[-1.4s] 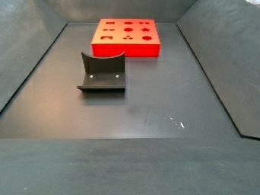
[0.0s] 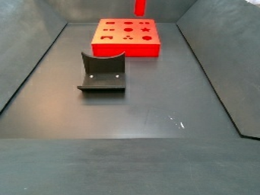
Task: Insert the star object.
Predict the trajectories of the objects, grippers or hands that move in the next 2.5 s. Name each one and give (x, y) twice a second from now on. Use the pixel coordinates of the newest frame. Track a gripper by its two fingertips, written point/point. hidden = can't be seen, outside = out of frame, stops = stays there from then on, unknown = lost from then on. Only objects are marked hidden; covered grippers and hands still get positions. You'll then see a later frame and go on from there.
red star peg: (140, 5) (144, 10) (147, 15) (146, 17) (146, 20) (147, 26)
robot gripper: outside outside (144, 13)/(154, 13) (143, 15)/(152, 15) (143, 19)/(152, 19) (143, 27)/(152, 26)

